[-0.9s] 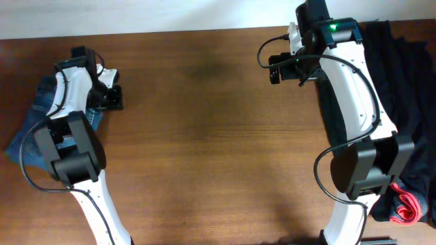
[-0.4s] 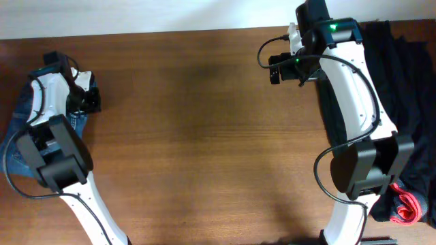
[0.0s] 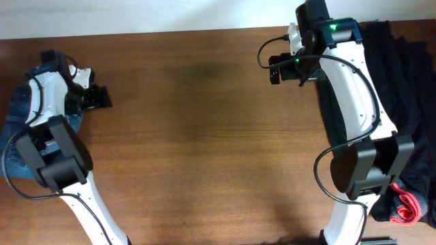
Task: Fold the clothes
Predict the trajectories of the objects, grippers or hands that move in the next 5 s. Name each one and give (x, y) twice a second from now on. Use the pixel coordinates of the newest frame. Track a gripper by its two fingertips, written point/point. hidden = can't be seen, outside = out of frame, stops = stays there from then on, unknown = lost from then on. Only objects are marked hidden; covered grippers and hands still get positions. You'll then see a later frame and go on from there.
robot's left gripper: (88, 109)/(112, 104) (76, 85)/(106, 78) (82, 59)/(120, 63) (113, 71)/(151, 80) (116, 107)/(153, 113) (118, 150)/(155, 158) (123, 157)/(158, 163) stops
robot's right gripper: (271, 79)/(303, 77) (270, 68)/(302, 66) (280, 63)/(315, 61) (322, 97)/(361, 102) (321, 135)/(359, 138) (310, 155)/(345, 158) (303, 158)/(336, 162) (310, 156)/(345, 158) (322, 170)/(362, 169) (312, 157)/(350, 152) (306, 145)/(343, 138)

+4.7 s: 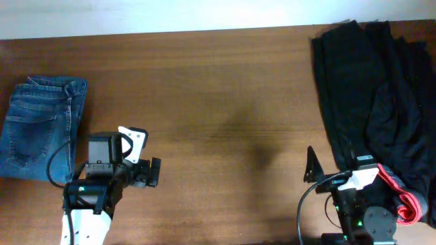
robot's left gripper: (123, 158)/(158, 164) (123, 158)/(158, 164) (123, 158)/(158, 164) (123, 158)/(158, 164) (115, 158)/(153, 165) (127, 189)/(161, 196) (106, 162)/(146, 165) (105, 158)/(145, 161) (109, 156)/(147, 158) stops
robot's right gripper: (310, 148)/(348, 142) (301, 150)/(337, 143) stops

